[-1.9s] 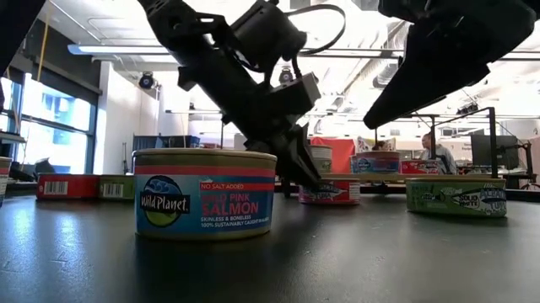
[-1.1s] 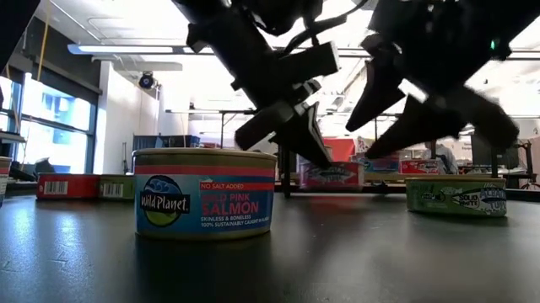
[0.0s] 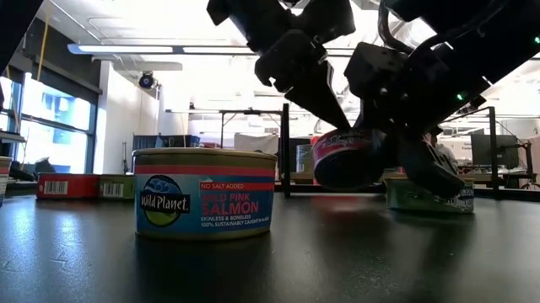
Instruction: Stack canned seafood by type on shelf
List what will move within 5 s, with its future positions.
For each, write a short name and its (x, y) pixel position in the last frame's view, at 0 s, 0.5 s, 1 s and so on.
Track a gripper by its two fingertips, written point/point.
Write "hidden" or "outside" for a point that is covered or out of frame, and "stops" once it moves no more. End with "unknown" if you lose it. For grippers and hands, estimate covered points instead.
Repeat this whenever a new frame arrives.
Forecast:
red seafood can: (348, 159) (385, 113) (406, 108) (417, 130) (430, 147) (438, 158) (439, 162) stops
left gripper: (348, 131)/(350, 129) (317, 123)/(319, 120) (303, 124)/(305, 121) (302, 131)/(303, 128) (301, 133)/(303, 130) (303, 132)/(305, 129) outside outside outside outside (159, 97)/(163, 93)
right gripper: (352, 135)/(346, 175) (387, 91)/(381, 127) (408, 89)/(402, 121) (417, 113)/(415, 142) (428, 131)/(428, 159) (434, 142)/(437, 167) (427, 137)/(431, 155) (413, 123)/(417, 132) (396, 108)/(400, 110) (365, 92)/(373, 96) (333, 76)/(345, 82)

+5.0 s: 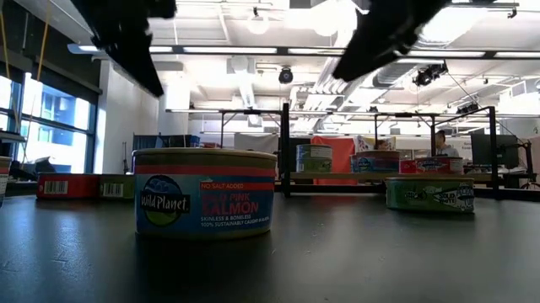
green tuna can: (430, 194) (420, 194) (409, 193) (398, 193) (358, 169) (329, 187) (320, 185) (298, 172) (257, 169) (239, 163) (237, 155)
left gripper: (159, 97)/(163, 93) (180, 105)/(184, 101) (201, 112)/(205, 109) (222, 120)/(226, 116) (164, 98)/(168, 94) (134, 75)/(139, 69) (137, 90)/(143, 84) (207, 132)/(214, 125) (240, 145)/(245, 140) (254, 148)/(257, 144) (253, 146)/(257, 140)
right gripper: (333, 76)/(345, 82) (357, 110)/(366, 118) (380, 145)/(388, 154) (403, 179)/(409, 190) (363, 148)/(369, 155) (320, 133)/(324, 137) (308, 152)/(312, 156) (286, 158)/(292, 163) (322, 157)/(329, 164) (323, 158)/(330, 165) (301, 160)/(307, 167)

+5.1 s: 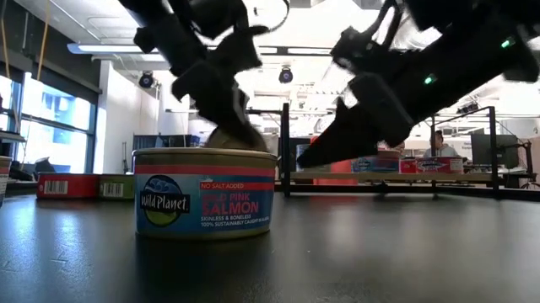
green tuna can: (236, 153) (258, 110) (280, 66) (287, 49) (287, 50) (304, 69) (337, 137) (328, 157) (327, 162) stops
left gripper: (253, 146)/(256, 139) (270, 99)/(268, 105) (288, 52)/(280, 71) (293, 34)/(283, 57) (289, 35)/(281, 61) (273, 33)/(273, 68) (228, 8)/(232, 34) (162, 3)/(168, 19) (135, 46)/(143, 52) (118, 123)/(126, 119) (161, 173)/(169, 167)
right gripper: (296, 161)/(302, 167) (301, 102)/(313, 125) (305, 43)/(325, 83) (299, 24)/(313, 68) (290, 31)/(294, 69) (306, 46)/(307, 82) (329, 121)/(327, 147) (319, 141)/(317, 161) (320, 133)/(320, 147) (329, 111)/(333, 118) (330, 74)/(341, 83)

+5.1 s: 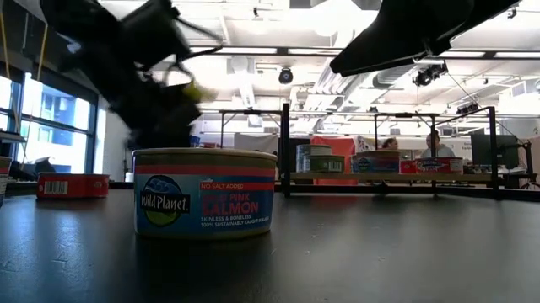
green tuna can: hidden (307, 192) (325, 193) (336, 190) (343, 176) (340, 165) (310, 167) (309, 172) (305, 179) (300, 186) (299, 189)
blue Wild Planet salmon can: (205, 194) (205, 194) (210, 194) (218, 195) stops
left gripper: (172, 181)/(181, 176) (250, 138)/(255, 133) (290, 163)/(299, 156) (322, 184)/(332, 175) (338, 160)/(344, 154) (349, 138)/(354, 133) (343, 126)/(348, 120) (256, 125)/(262, 121) (270, 145)/(279, 138) (285, 165)/(297, 156) (295, 178)/(304, 169)
right gripper: (330, 66)/(342, 76) (349, 96)/(358, 104) (378, 129)/(384, 135) (377, 116)/(392, 128) (374, 126)/(397, 151) (361, 142)/(371, 172) (348, 155)/(354, 169) (348, 158)/(354, 168) (344, 162)/(352, 178) (341, 166)/(350, 188) (341, 162)/(352, 184)

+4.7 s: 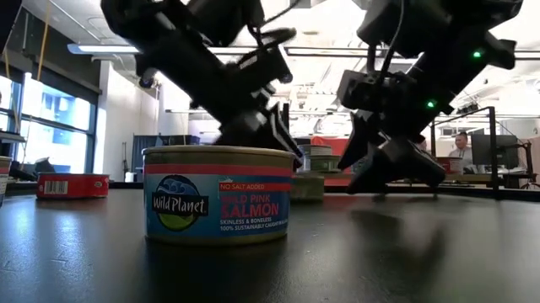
green tuna can: (299, 189) (300, 189) (316, 177) (324, 170) (317, 166) (332, 152) (326, 128) (327, 140) (325, 141) (324, 146) (331, 166)
left gripper: (291, 173)/(304, 162) (298, 182)/(305, 174) (315, 167)/(320, 161) (324, 152)/(329, 146) (325, 136)/(329, 131) (242, 131)/(245, 128) (207, 151)/(211, 147) stops
right gripper: (340, 167)/(349, 192) (342, 159)/(354, 178) (339, 136)/(353, 159) (331, 139)/(343, 179) (330, 139)/(327, 176) (348, 129)/(336, 162) (332, 113)/(331, 134) (329, 126)/(325, 151) (329, 127)/(310, 151) (324, 125)/(320, 135) (334, 132)/(339, 138)

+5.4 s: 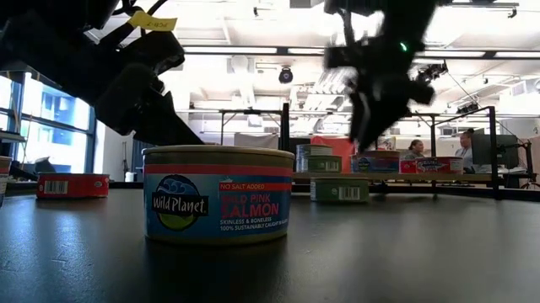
green tuna can: (339, 190) (311, 190) (300, 189) (305, 189) (305, 177) (305, 158) (317, 147) (326, 133) (326, 130) (320, 141) (319, 143)
left gripper: (204, 151)/(208, 147) (227, 155)/(238, 150) (271, 174)/(279, 162) (302, 186)/(307, 175) (306, 165)/(311, 159) (299, 137)/(303, 132) (269, 129)/(272, 125) (242, 133)/(246, 128) (226, 144)/(231, 139) (222, 143)/(227, 136) (222, 143)/(227, 136)
right gripper: (352, 141)/(360, 152) (326, 162)/(331, 169) (313, 161)/(318, 166) (326, 140)/(336, 145) (331, 133)/(339, 151) (326, 135)/(325, 170) (332, 123)/(325, 157) (335, 112)/(328, 140) (330, 113)/(326, 136) (321, 126)/(307, 152) (319, 130)/(304, 153)

